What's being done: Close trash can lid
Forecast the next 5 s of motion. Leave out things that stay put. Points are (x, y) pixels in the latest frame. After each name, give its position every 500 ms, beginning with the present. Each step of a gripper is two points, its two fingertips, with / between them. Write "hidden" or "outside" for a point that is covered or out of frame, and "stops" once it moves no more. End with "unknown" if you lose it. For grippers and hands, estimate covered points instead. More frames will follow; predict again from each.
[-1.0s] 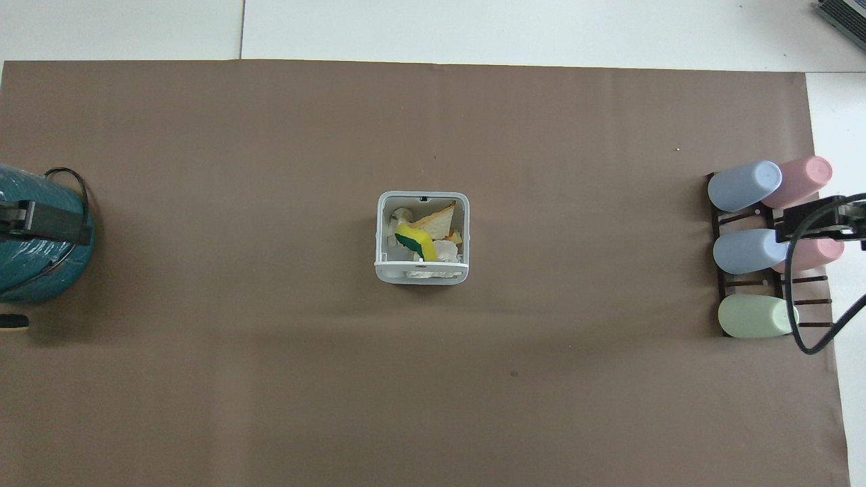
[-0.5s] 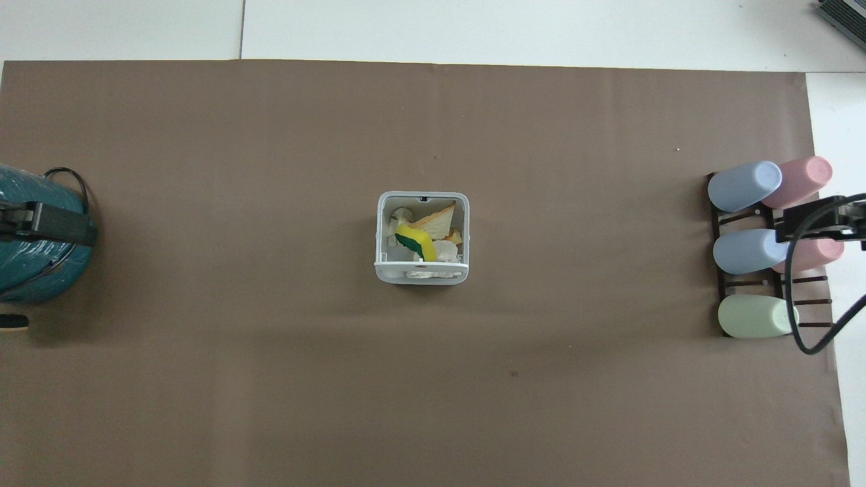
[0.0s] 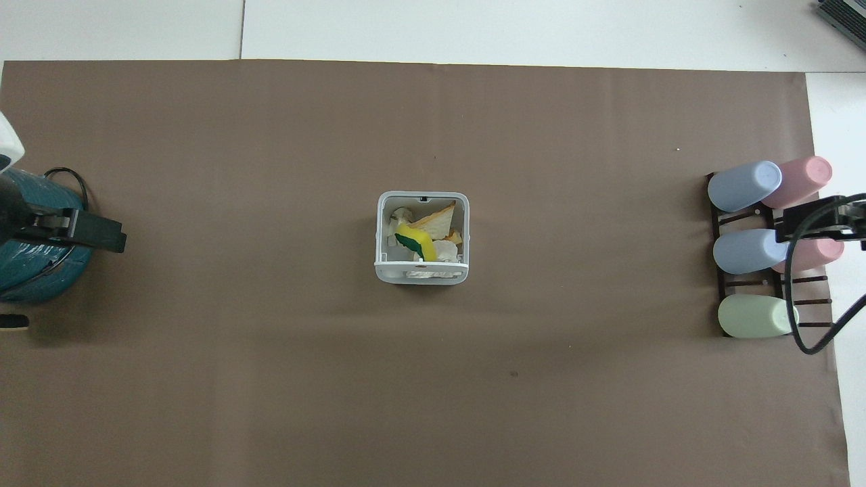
white trash can lid: (422, 271) (422, 271) (422, 271) (422, 271) (422, 271) (422, 259) (422, 243) stops
robot's left gripper: (114, 241)/(37, 235) (255, 265)/(184, 250) (326, 294)/(311, 289) (395, 306)/(394, 305) (423, 275)/(422, 274) (416, 234)/(415, 234) (429, 212)/(428, 212) (428, 198)/(428, 198) (405, 215)/(404, 215) (360, 232)/(343, 229) (263, 229)/(203, 217)

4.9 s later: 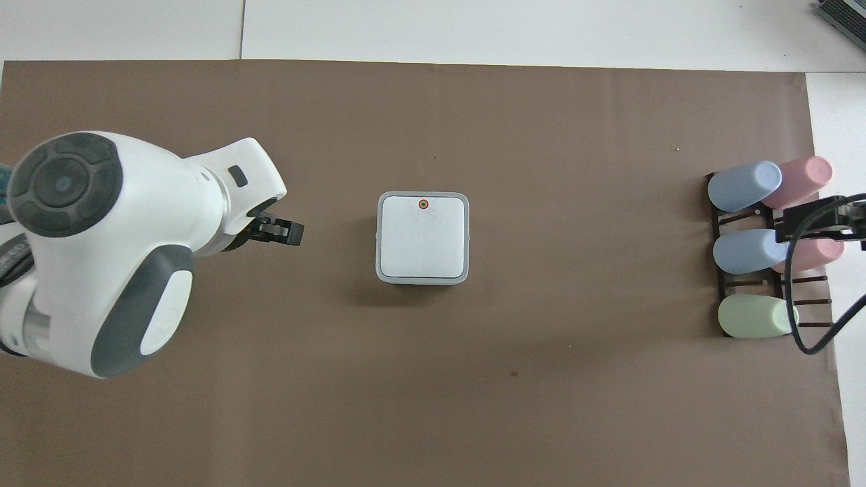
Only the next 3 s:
robot's left gripper: (287, 231)/(237, 220) (181, 226)/(114, 222) (97, 213)/(21, 211) (72, 208)/outside (66, 235)/outside stops

